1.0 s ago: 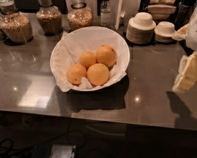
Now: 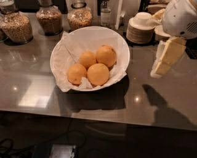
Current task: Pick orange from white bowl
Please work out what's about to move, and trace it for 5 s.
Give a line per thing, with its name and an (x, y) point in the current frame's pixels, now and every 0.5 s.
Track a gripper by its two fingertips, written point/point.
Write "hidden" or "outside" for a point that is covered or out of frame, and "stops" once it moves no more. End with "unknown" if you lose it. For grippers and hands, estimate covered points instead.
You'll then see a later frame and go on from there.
robot gripper: (154, 76)/(147, 22) (132, 62)/(124, 10) (124, 60)/(116, 15) (120, 61)/(112, 22) (118, 62)/(111, 26) (115, 62)/(110, 31) (112, 63)/(109, 35) (110, 63)/(107, 40) (109, 66)/(106, 38) (108, 66)/(106, 39) (106, 64)/(105, 43)

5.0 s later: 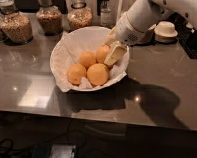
large orange: (106, 56) (106, 56) (106, 56) (105, 57) (105, 57) (105, 58) (104, 59) (110, 53) (122, 39) (125, 25) (115, 19)
robot gripper: (106, 64)/(105, 43) (108, 68)/(107, 45) (109, 71)/(108, 46) (109, 70)/(107, 45) (108, 69)/(104, 45) (107, 71)/(102, 48) (106, 72)/(100, 50) (109, 66)/(105, 43) (119, 53)/(116, 27) (119, 42)/(115, 10) (110, 41)/(104, 1)

